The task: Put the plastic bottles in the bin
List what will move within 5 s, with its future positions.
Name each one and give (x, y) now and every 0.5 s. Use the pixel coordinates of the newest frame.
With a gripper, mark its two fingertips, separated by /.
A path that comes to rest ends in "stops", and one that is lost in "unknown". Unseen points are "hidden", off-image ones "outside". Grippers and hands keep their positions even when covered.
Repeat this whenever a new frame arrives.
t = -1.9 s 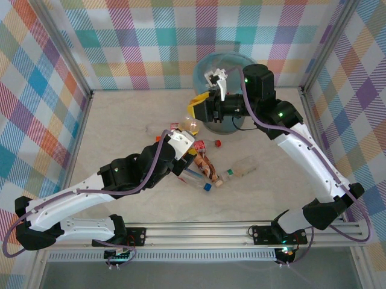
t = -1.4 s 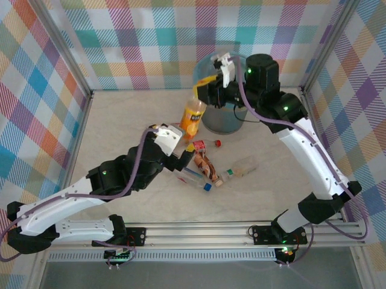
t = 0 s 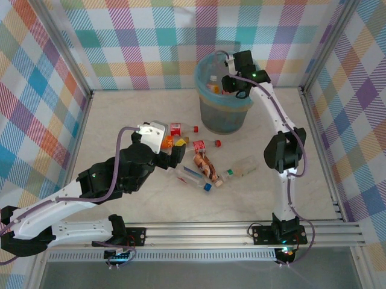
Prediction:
clear bottle with green neck band: (158, 164) (158, 164) (158, 164) (158, 164) (158, 164) (158, 164) (158, 164) hidden (140, 148) (144, 135) (150, 127)
robot's left gripper: (153, 128)/(180, 140) (153, 129)/(180, 140) (150, 130)/(178, 139) (142, 142)/(169, 142) (145, 159)/(166, 151) (156, 163)/(175, 154) (157, 168)/(174, 161) (158, 173)/(171, 167) (144, 164)/(156, 158) (127, 146)/(140, 143) (151, 138)/(163, 142)
robot's right gripper: (228, 83)/(234, 81) (221, 88)/(236, 85) (223, 64)/(243, 62) (211, 92)/(230, 85) (202, 114)/(219, 108) (202, 116)/(219, 109) (203, 117)/(219, 111) (203, 118)/(219, 111) (203, 113)/(220, 106) (203, 107)/(219, 99) (192, 106)/(202, 97)

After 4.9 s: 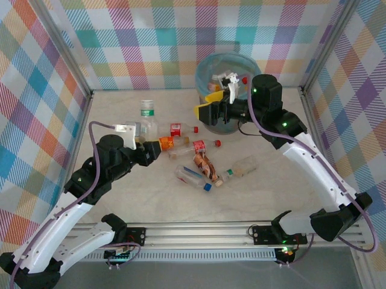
clear bottle with green neck band: (148, 125) (157, 133) (166, 140) (177, 132) (191, 102) (203, 89) (213, 87) (221, 85) (223, 85) hidden hidden
robot's left gripper: (146, 138)/(159, 141) (165, 143)/(175, 150) (172, 148)/(180, 158) (169, 148)/(177, 159) (154, 140)/(172, 155) (152, 138)/(171, 150) (149, 141)/(169, 152) stops
robot's right gripper: (195, 107)/(206, 98) (182, 111)/(189, 102) (170, 120)/(175, 114) (170, 120)/(172, 116) (178, 101)/(184, 96) (215, 54)/(224, 50) (213, 78)/(219, 76) (211, 76)/(218, 73) (218, 69)/(226, 68) (219, 79)/(226, 77) (219, 93)/(226, 91)

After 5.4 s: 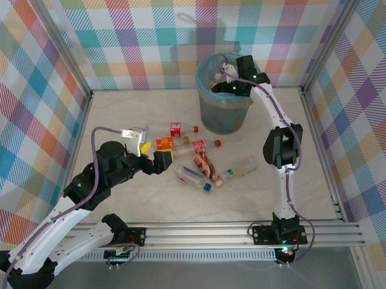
water bottle with blue cap: (192, 178) (192, 178) (192, 178) (192, 178) (192, 178) (192, 178) (190, 178) (182, 173) (178, 163) (187, 157) (195, 152)
robot's left gripper: (151, 142)/(171, 150) (152, 142)/(172, 150) (149, 141)/(170, 150) (152, 146)/(174, 146) (172, 170)/(192, 161) (186, 183)/(204, 172) (190, 183)/(202, 175) (183, 180)/(194, 173) (173, 155)/(186, 153) (184, 145)/(197, 152) (189, 148)/(201, 158)
robot's right gripper: (215, 92)/(226, 89) (217, 69)/(228, 65) (217, 85)/(224, 83) (220, 64)/(234, 62) (227, 98)/(242, 95) (228, 111)/(243, 107) (228, 110)/(243, 107) (227, 111)/(241, 108) (220, 109)/(232, 105) (196, 124)/(202, 115) (190, 134)/(196, 123)

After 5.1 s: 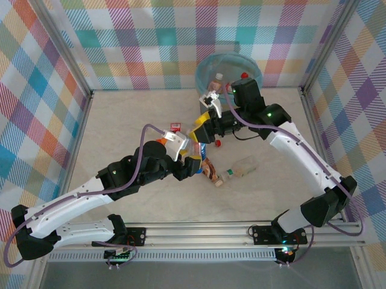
water bottle with blue cap: (197, 151) (218, 185) (236, 213) (238, 211) (238, 211) (239, 212) (233, 191) (223, 148) (227, 118) (231, 87) (225, 84)
robot's left gripper: (190, 148)/(201, 158) (181, 142)/(197, 153) (196, 159)/(212, 172) (206, 176)/(219, 194) (178, 169)/(194, 184) (170, 167)/(187, 181) (168, 165)/(186, 178) (154, 135)/(177, 143) (152, 135)/(175, 140) (155, 141)/(178, 145) (158, 142)/(182, 146)
robot's right gripper: (190, 134)/(196, 124) (193, 124)/(198, 117) (220, 142)/(233, 139) (231, 190)/(247, 187) (225, 203)/(242, 196) (223, 210)/(239, 202) (222, 199)/(232, 193) (208, 113)/(220, 107) (223, 59)/(236, 56) (225, 74)/(238, 71) (222, 74)/(239, 71)

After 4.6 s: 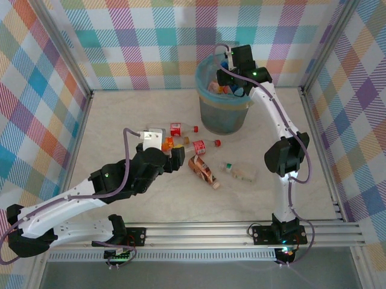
water bottle with blue cap: (232, 81) (224, 85) (222, 87) (221, 88) (221, 88) (221, 88) (221, 88) hidden (221, 88) stops
brown coffee bottle: (203, 171) (202, 172) (202, 171) (203, 171) (203, 171) (203, 172) (202, 172) (205, 124) (217, 73) (233, 71) (238, 80)
robot's left gripper: (156, 141)/(179, 145) (158, 143)/(182, 147) (150, 145)/(174, 146) (139, 153)/(162, 150) (136, 163)/(159, 157) (135, 168)/(157, 161) (134, 168)/(156, 161) (134, 150)/(158, 145) (170, 111)/(196, 112) (188, 107)/(213, 110) (188, 113)/(213, 115)
robot's right gripper: (224, 74)/(239, 71) (222, 74)/(239, 71) (218, 66)/(236, 64) (196, 102)/(213, 92) (199, 155)/(213, 146) (194, 171)/(207, 161) (193, 173)/(202, 166) (188, 132)/(197, 125) (219, 54)/(233, 49) (228, 66)/(242, 64) (233, 69)/(248, 67)

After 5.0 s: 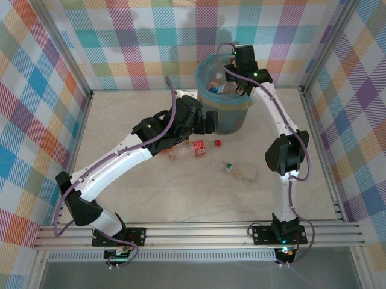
brown coffee bottle: (238, 80) (239, 84) (240, 88) hidden hidden hidden (242, 89) (242, 89) (242, 89) (242, 89) hidden
clear bottle with green cap: (240, 172) (240, 172) (240, 172) (240, 172) (240, 172) (240, 172) (240, 172) (240, 172) (240, 173) (238, 168) (232, 133)
robot's left gripper: (188, 113)/(213, 115) (188, 113)/(213, 115) (187, 113)/(212, 116) (174, 125)/(198, 131) (170, 143)/(191, 152) (178, 163)/(196, 174) (181, 167)/(199, 179) (180, 168)/(198, 180) (180, 168)/(198, 179) (180, 163)/(198, 174) (183, 114)/(206, 126)
robot's right gripper: (233, 69)/(248, 67) (231, 68)/(248, 66) (225, 60)/(243, 58) (219, 82)/(238, 74) (232, 136)/(248, 128) (232, 169)/(243, 156) (229, 173)/(239, 159) (228, 175)/(237, 161) (231, 176)/(238, 165) (228, 168)/(235, 158) (215, 106)/(227, 95)

